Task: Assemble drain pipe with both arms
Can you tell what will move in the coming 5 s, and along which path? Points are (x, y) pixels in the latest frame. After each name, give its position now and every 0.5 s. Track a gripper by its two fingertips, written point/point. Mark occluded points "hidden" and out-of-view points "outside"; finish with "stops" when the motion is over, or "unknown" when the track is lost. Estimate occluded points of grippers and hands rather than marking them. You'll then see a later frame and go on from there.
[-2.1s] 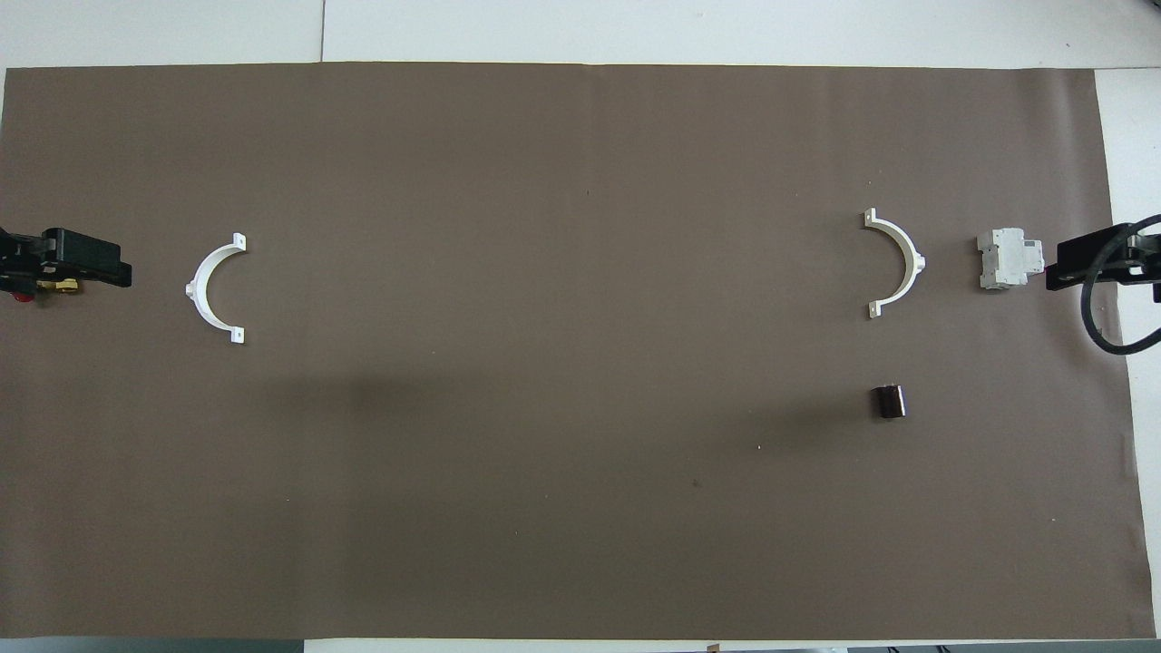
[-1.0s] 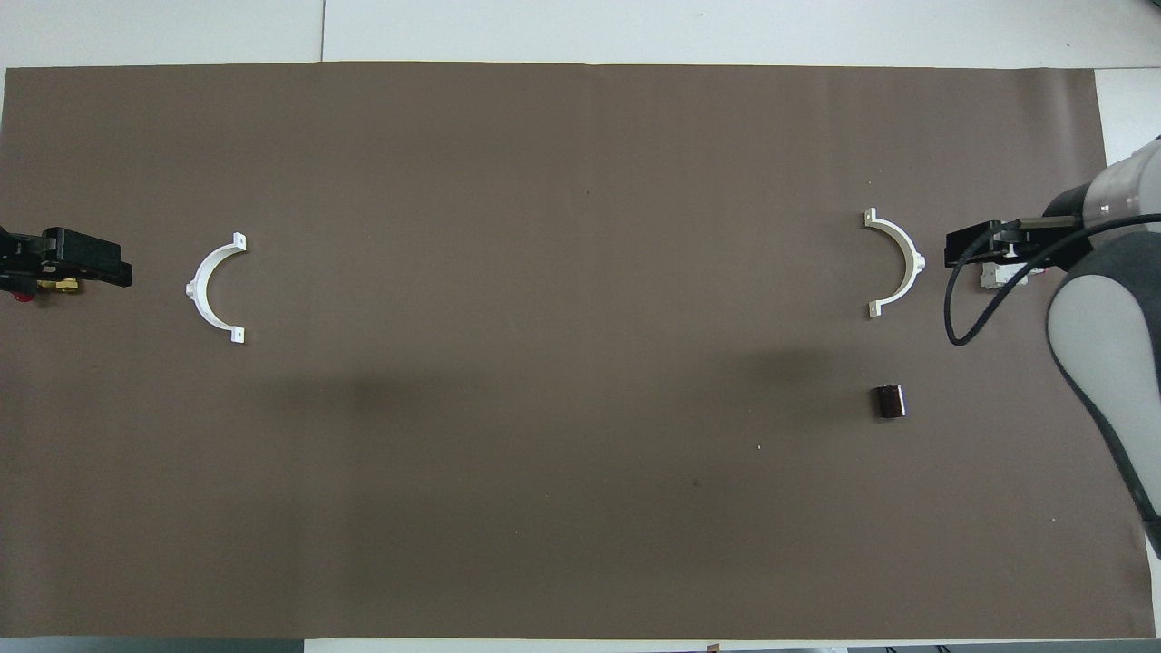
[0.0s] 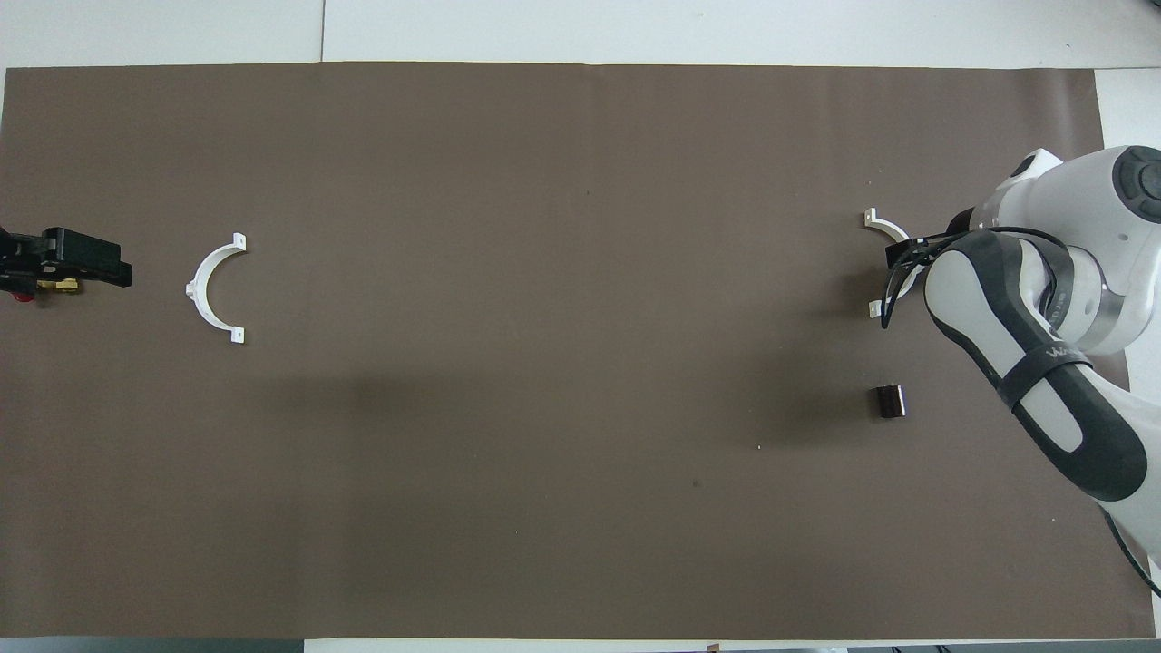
white half-ring pipe clamp: (894, 263) (894, 263) (894, 263) (894, 263) (847, 247) (687, 236) (609, 251) (608, 272) (608, 279) stops
robot's left gripper: (118, 274)/(28, 283) (118, 274)/(28, 283) (118, 274)/(28, 283) (118, 274)/(28, 283) (118, 274)/(28, 283) (120, 274)/(29, 283) (123, 267)/(33, 276) (151, 251)/(71, 258) (196, 265)/(127, 268) (208, 287)/(147, 291) (206, 291)/(178, 293)
robot's right gripper: (947, 254)/(892, 260) (933, 261)/(894, 266) (928, 260)/(895, 264) (919, 257)/(906, 259) (900, 237)/(886, 239) (679, 245)/(664, 246) (635, 251)/(621, 252) (636, 267)/(623, 268) (636, 273)/(622, 276) (659, 238)/(596, 244) (890, 219)/(806, 207)

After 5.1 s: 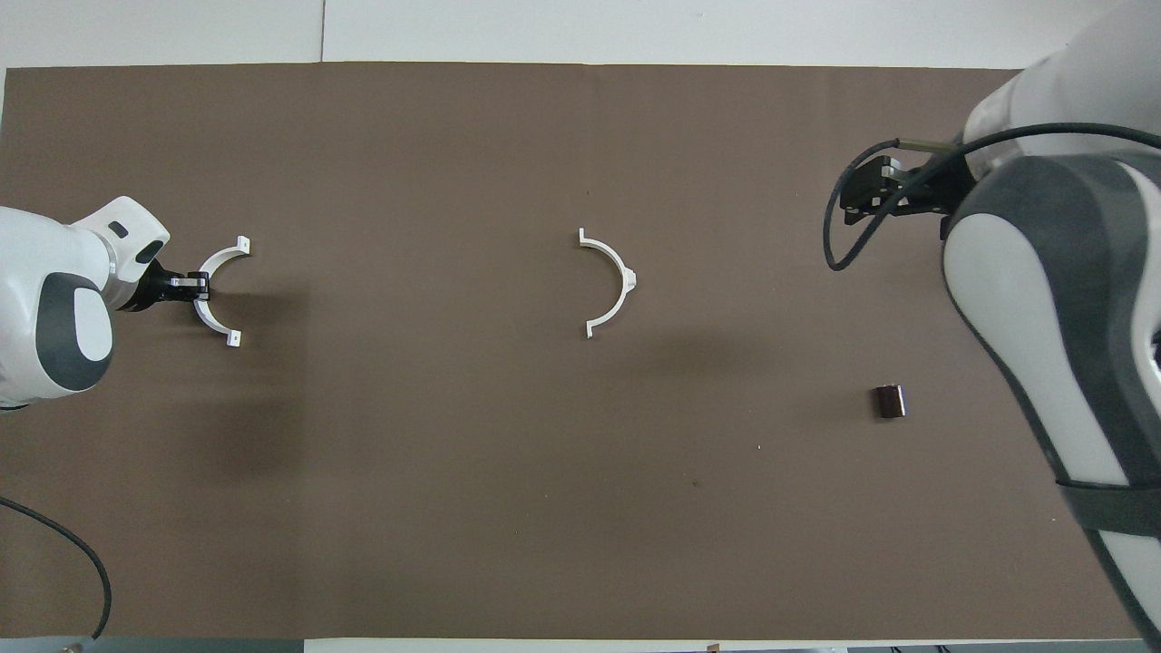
white half-ring pipe clamp: (218, 290) (223, 270) (353, 242) (474, 247) (518, 259) (535, 271) (543, 278) (544, 281) (546, 281) (550, 282) (557, 285)
robot's left gripper: (200, 290)/(185, 291) (199, 269)/(184, 270) (329, 241)/(315, 242) (470, 252)/(455, 254) (504, 263)/(490, 265) (521, 274)/(507, 276) (530, 279)/(516, 280) (532, 281)/(519, 282) (534, 280)/(520, 281) (535, 280)/(522, 281) (546, 291)/(532, 293)
robot's right gripper: (944, 230)/(856, 216) (1120, 300)/(1021, 289) (1154, 299)/(1051, 291) (1159, 299)/(1057, 293) (1157, 299)/(1054, 293) (1155, 307)/(1053, 301) (1156, 306)/(1053, 300) (1154, 305)/(1052, 301) stops

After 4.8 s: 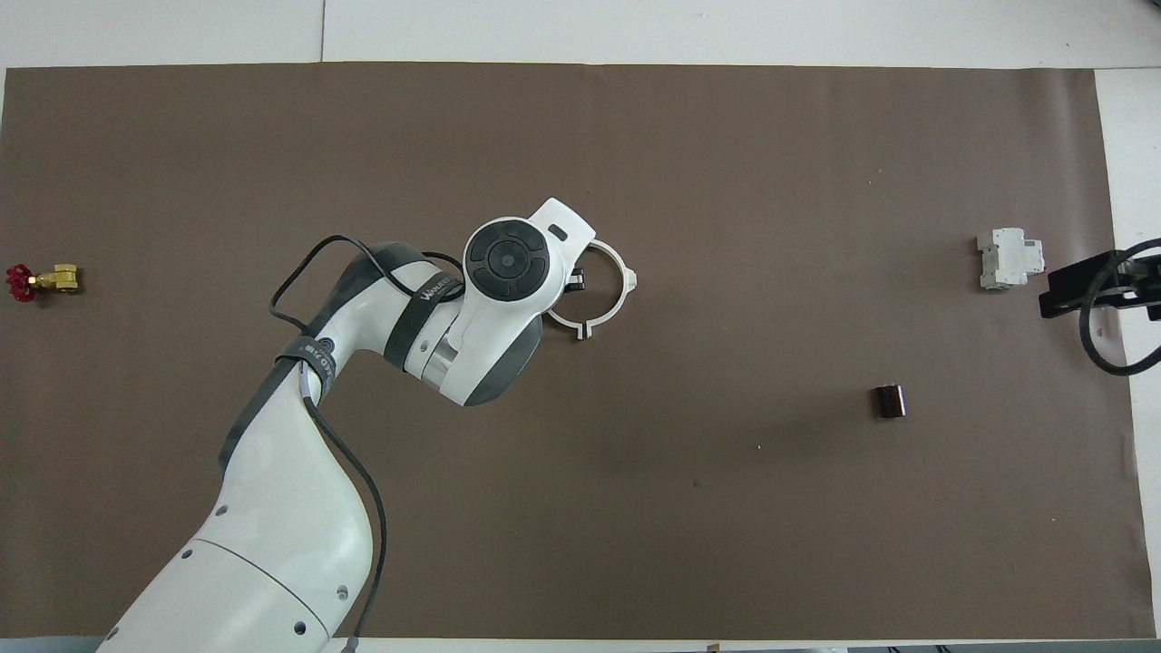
robot's left gripper: (541, 284)/(527, 286) (549, 293)/(536, 296) (544, 288)/(530, 291) (545, 281)/(532, 283) (546, 285)/(533, 288) (546, 285)/(533, 287) (570, 277)/(512, 288) (519, 249)/(457, 261) (368, 248)/(295, 252) (207, 266)/(126, 267) (107, 289)/(21, 286)

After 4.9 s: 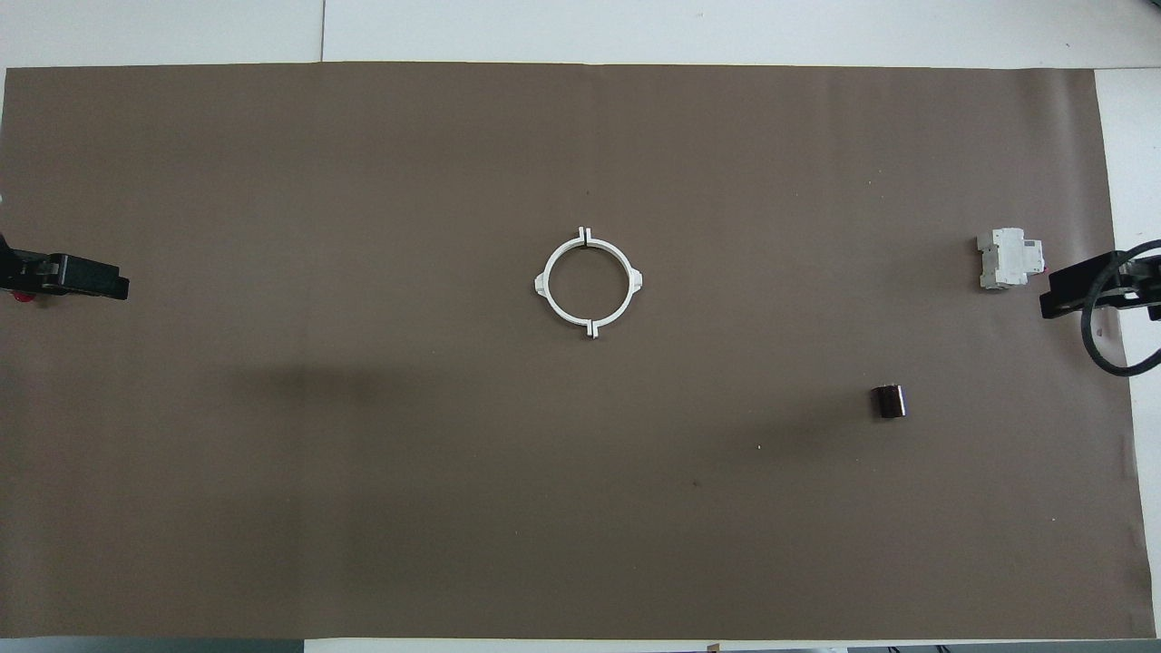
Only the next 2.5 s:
robot's left gripper: (116, 287)/(31, 284) (86, 301)/outside (73, 281)/outside (89, 285)/(1, 286) stops

